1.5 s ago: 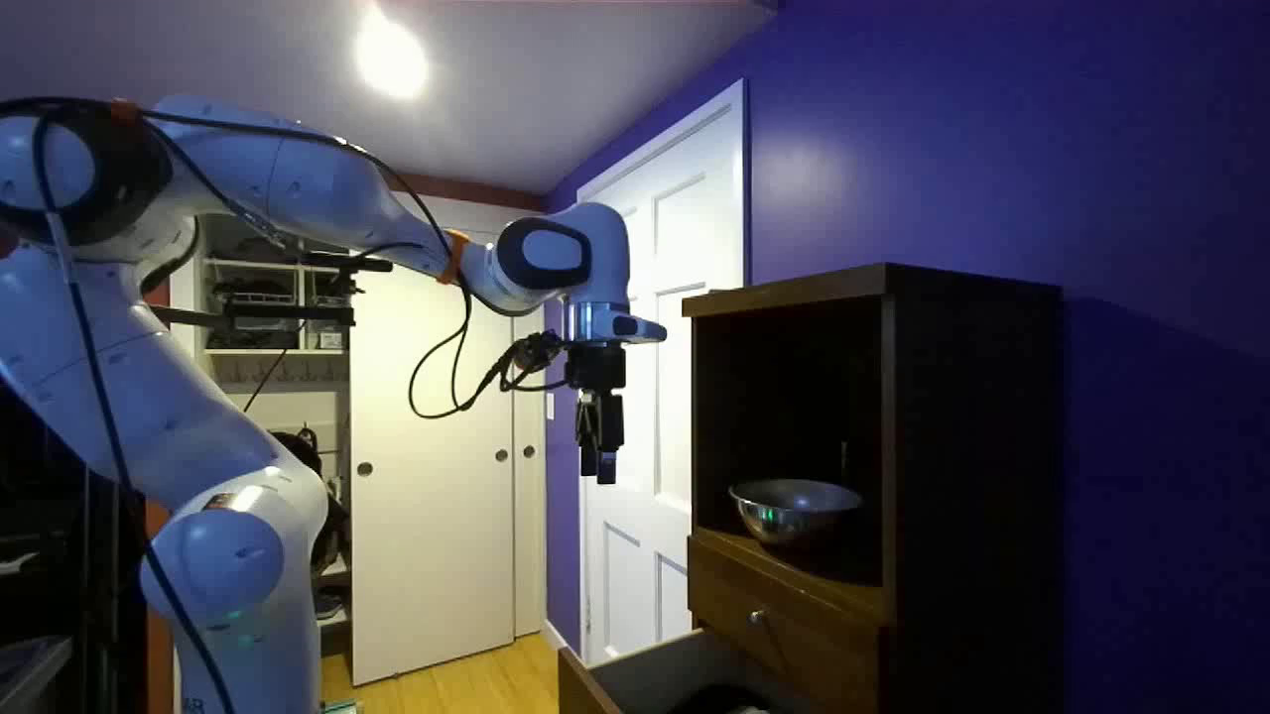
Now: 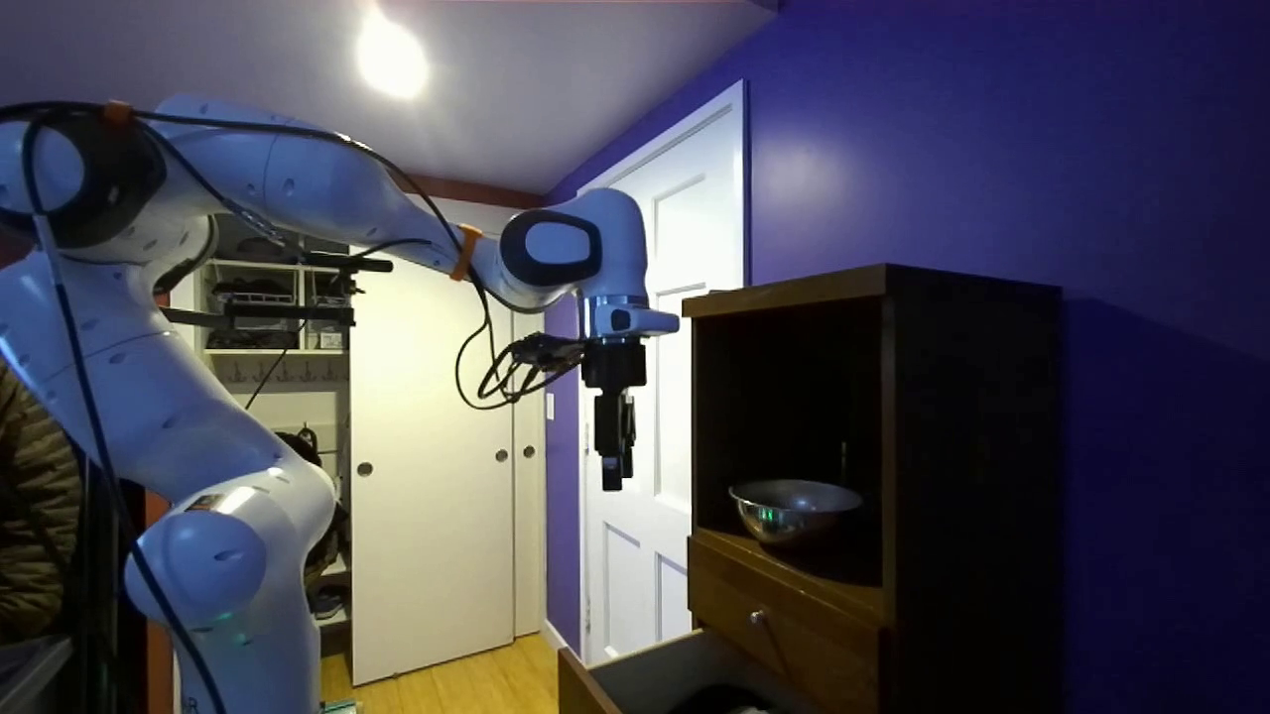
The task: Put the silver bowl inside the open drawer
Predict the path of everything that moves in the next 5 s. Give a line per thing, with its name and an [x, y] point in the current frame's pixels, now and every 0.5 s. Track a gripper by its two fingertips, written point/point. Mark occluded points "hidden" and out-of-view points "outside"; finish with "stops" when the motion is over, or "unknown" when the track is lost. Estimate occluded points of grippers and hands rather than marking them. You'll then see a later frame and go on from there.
silver bowl: [794, 512] [794, 512] [794, 512] [794, 512] [794, 512] [794, 512] [794, 512] [792, 506] [792, 504] [712, 535] [684, 577]
gripper: [615, 489]/[625, 478] [604, 517]/[632, 503] [606, 522]/[645, 498] [645, 537]/[685, 504] [666, 521]/[705, 482] [687, 525]/[718, 490] [721, 508]/[748, 476] [735, 539]/[742, 531] [740, 539]/[743, 536] [657, 563]/[660, 560] [564, 556]/[567, 554]

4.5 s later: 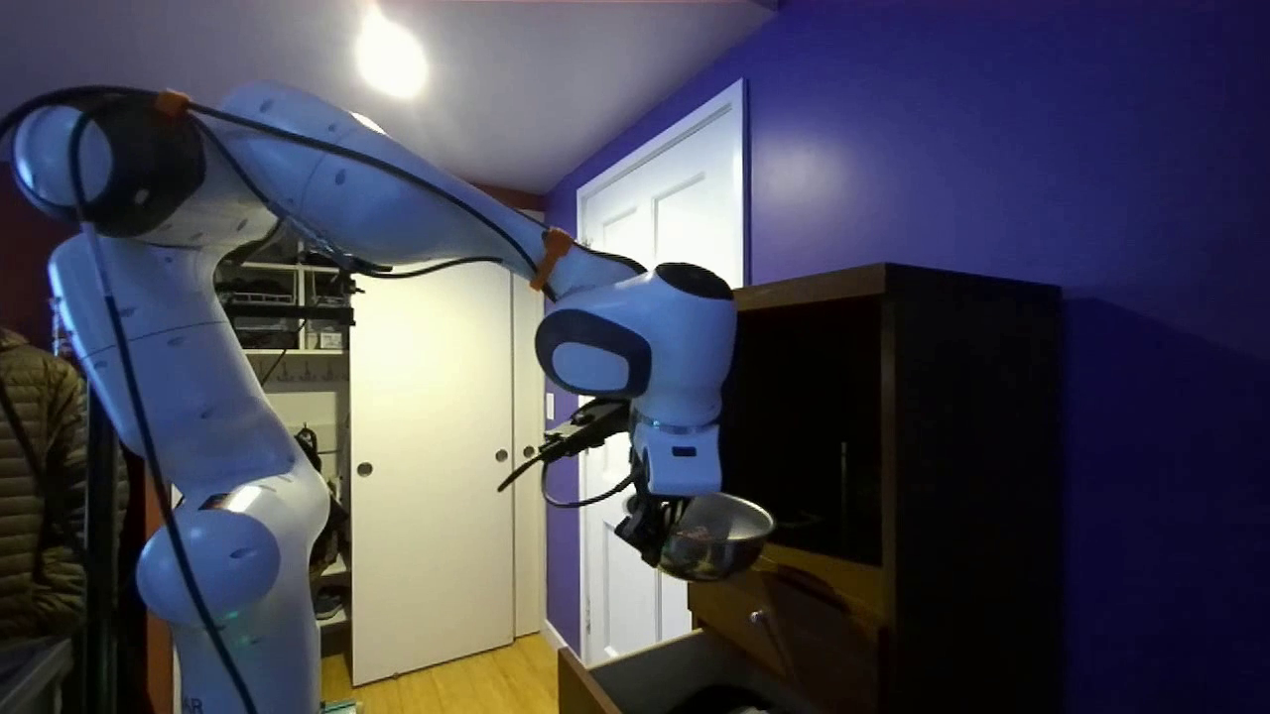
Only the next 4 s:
silver bowl: [707, 537] [683, 580] [659, 622] [650, 655] [672, 668] [693, 681] [691, 687] [686, 692] [683, 696]
gripper: [650, 564]/[653, 561] [561, 557]/[564, 555] [591, 607]/[593, 606] [605, 665]/[608, 664] [611, 670]/[614, 669] [635, 680]/[638, 678] [659, 701]/[672, 695] [648, 663]/[686, 650] [641, 601]/[688, 582]

